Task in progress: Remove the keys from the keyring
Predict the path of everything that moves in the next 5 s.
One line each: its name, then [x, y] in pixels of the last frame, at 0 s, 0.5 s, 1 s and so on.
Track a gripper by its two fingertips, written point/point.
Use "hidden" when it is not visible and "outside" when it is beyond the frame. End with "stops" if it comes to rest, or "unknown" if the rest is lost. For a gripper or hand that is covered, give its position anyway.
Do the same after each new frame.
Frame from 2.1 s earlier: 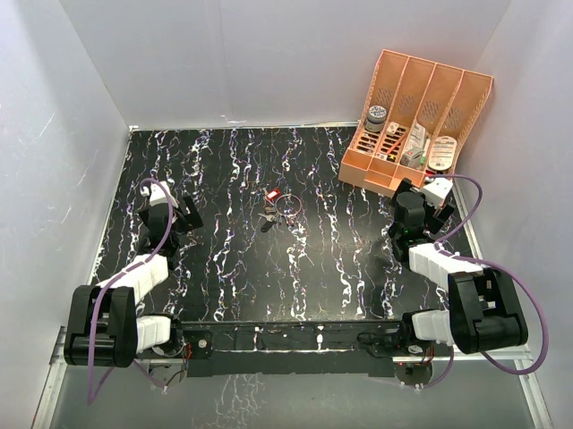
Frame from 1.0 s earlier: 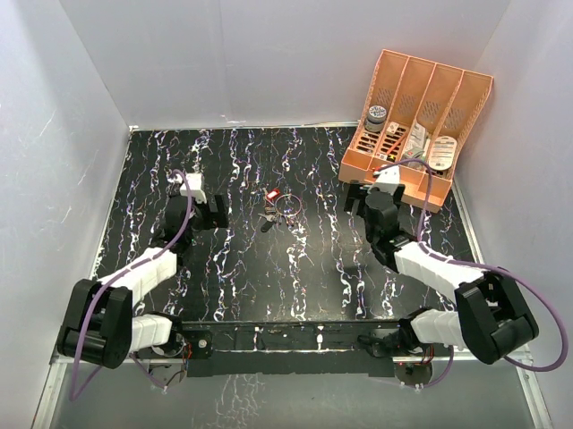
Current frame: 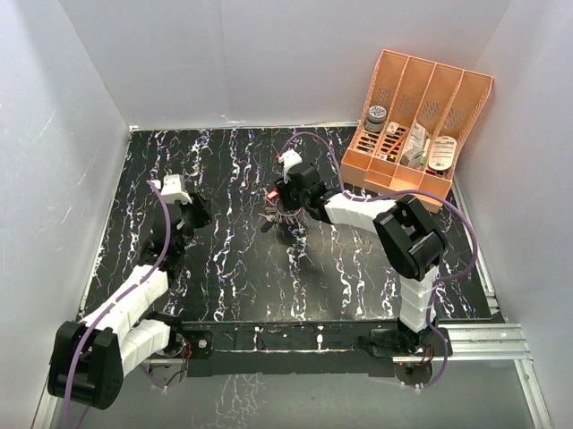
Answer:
metal keyring with keys and black fob: [282, 211] [282, 211] [282, 211] [282, 211] [280, 211] [276, 210] [272, 206] [272, 194] [271, 182] [275, 197] [273, 208]
key with red tag: [272, 194] hidden hidden hidden hidden hidden [264, 179] [263, 173] [262, 167] [263, 173] [261, 178]
robot's left gripper: [196, 202]/[208, 200] [189, 207]/[201, 204] [189, 208]/[201, 205] [189, 210]/[202, 206] [190, 210]/[202, 206] [193, 209]/[202, 207] [217, 201]/[223, 201] [241, 182]/[247, 184] [266, 184]/[270, 190] [267, 186]/[269, 189] [270, 186]/[272, 189]
robot's right gripper: [281, 200]/[290, 196] [267, 195]/[277, 190] [265, 198]/[272, 194] [265, 199]/[270, 197] [264, 197]/[268, 195] [266, 195]/[267, 195] [265, 162]/[266, 161] [266, 153]/[267, 152] [264, 158]/[266, 157] [263, 162]/[265, 161] [258, 168]/[260, 167]

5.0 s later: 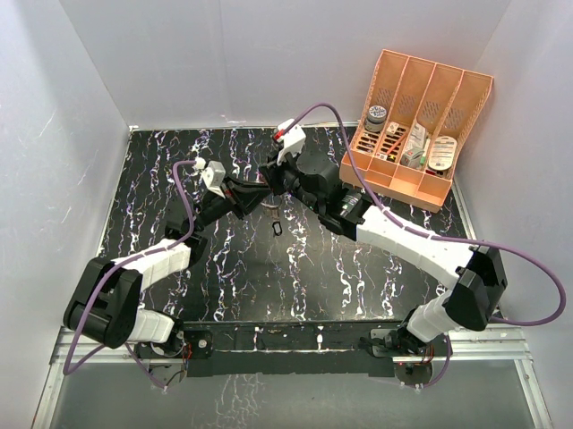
metal keyring with keys and black fob: [273, 208] [271, 202] [268, 194] [266, 200] [263, 206] [259, 204] [271, 187] [244, 176] [244, 171] [245, 176] [246, 176]
key with red tag: [261, 179] [261, 178] hidden hidden [255, 185] [252, 183] [256, 178] [251, 189] [263, 181] [259, 194] [253, 198]
robot's left gripper: [270, 186]/[272, 189] [266, 180]/[267, 181] [269, 182]/[270, 183] [267, 179]/[271, 183] [271, 185]/[277, 194] [275, 178]/[278, 184] [272, 178]/[273, 179] [244, 166]/[246, 167] [241, 159]/[243, 161] [246, 163]/[247, 164] [249, 165]/[250, 167]
robot's right gripper: [258, 168]/[259, 168] [257, 169]/[259, 168] [258, 171]/[259, 170] [255, 173]/[257, 172] [252, 176]/[253, 175] [248, 177]/[250, 176] [266, 166]/[268, 165] [276, 172]/[289, 165] [270, 202]/[285, 191] [260, 197]/[277, 183] [256, 198]/[272, 183]

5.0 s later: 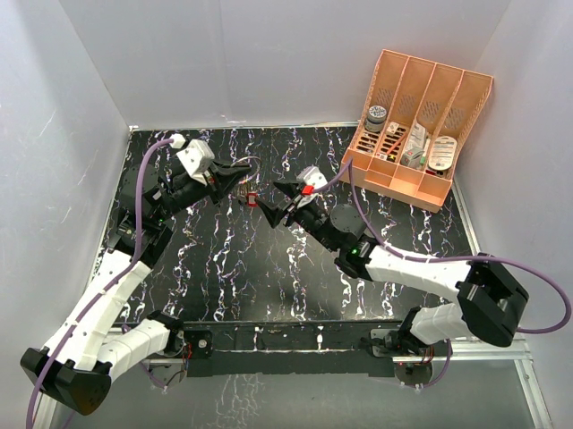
metal keyring with keys and black fob: [246, 176] [248, 176] [249, 177] [247, 192] [249, 212] [268, 206] [277, 208] [273, 221] [273, 219] hidden hidden
key with red tag: [252, 198] [254, 194] [255, 193] [261, 190] [265, 190] hidden hidden hidden hidden hidden hidden
robot's left gripper: [249, 165]/[250, 167] [250, 165]/[251, 167] [251, 166]/[252, 168] [250, 167]/[252, 169] [230, 158]/[238, 165] [242, 166]/[249, 171] [249, 175]/[255, 182] [254, 183]/[267, 198] [275, 188]/[289, 207] [270, 178]/[283, 192] [272, 178]/[283, 188]
robot's right gripper: [255, 198]/[272, 183] [251, 194]/[267, 180] [250, 191]/[265, 179] [255, 186]/[257, 184] [274, 190]/[275, 189] [280, 175]/[281, 173] [285, 187]/[286, 185] [283, 183]/[284, 181] [281, 183]/[283, 181] stops

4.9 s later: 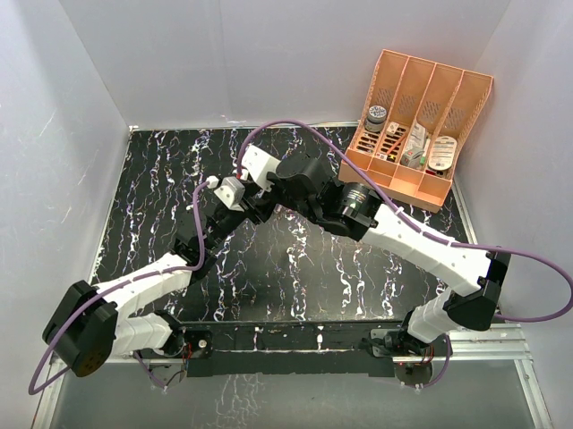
robot's left gripper: [272, 178]/[284, 189] [272, 177]/[281, 185] [272, 178]/[280, 185] [273, 179]/[279, 184] [271, 181]/[277, 187] [270, 179]/[278, 186] [272, 180]/[275, 182] [268, 176]/[275, 182] [267, 178]/[273, 183] stops

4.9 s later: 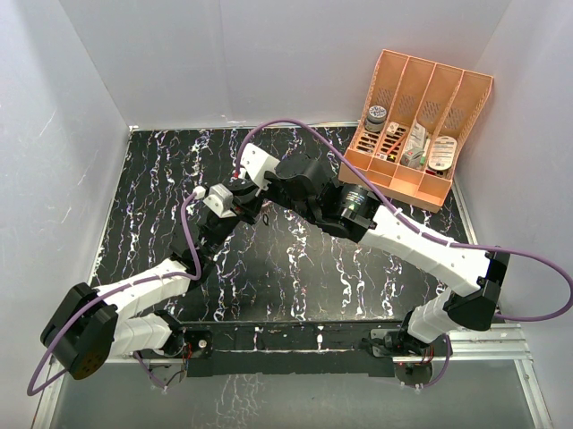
metal keyring with keys and black fob: [265, 206] [265, 206] [268, 207] [266, 204] [263, 200] [259, 196] [253, 191] [241, 183] [233, 186] [232, 191] [234, 194]
key with red tag: hidden hidden hidden hidden hidden hidden hidden hidden hidden [300, 215] [289, 209]
robot's left gripper: [266, 178]/[270, 181] [267, 178]/[270, 181] [267, 180]/[269, 181] [267, 172]/[269, 173] [265, 170]/[268, 172] [258, 167]/[261, 168] [251, 167]/[253, 169] [227, 157]/[230, 158] [225, 169]/[227, 170] stops
robot's right gripper: [272, 181]/[274, 179] [273, 181]/[274, 179] [273, 182]/[274, 180] [275, 182]/[276, 180] [274, 185]/[275, 183] [266, 183]/[268, 181] [259, 183]/[260, 181] [275, 194]/[276, 192] [301, 187]/[302, 185] [298, 209]/[299, 209] [290, 210]/[302, 201]

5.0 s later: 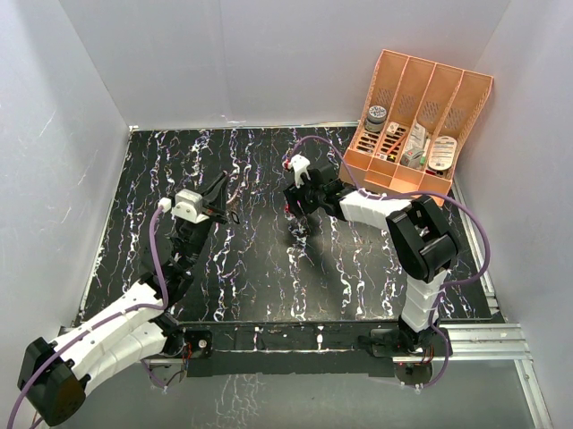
metal keyring with keys and black fob: [234, 194] [233, 192] [239, 190] [240, 189] [241, 189] [240, 187] [237, 187] [268, 199] hidden hidden [283, 219]
robot's left gripper: [225, 174]/[228, 174] [228, 174]/[231, 175] [233, 172]/[235, 172] [233, 171]/[235, 172] [232, 170]/[235, 171] [231, 169]/[233, 170] [228, 167]/[230, 168] [213, 171]/[223, 172] [226, 173]/[237, 176] [249, 178]/[263, 187] [252, 181]/[273, 198]
robot's right gripper: [289, 209]/[302, 200] [283, 216]/[293, 204] [250, 224]/[258, 209] [238, 225]/[245, 209] [234, 215]/[241, 202] [235, 212]/[237, 208] [240, 208]/[241, 206] [262, 193]/[263, 191] [284, 182]/[285, 180] stops

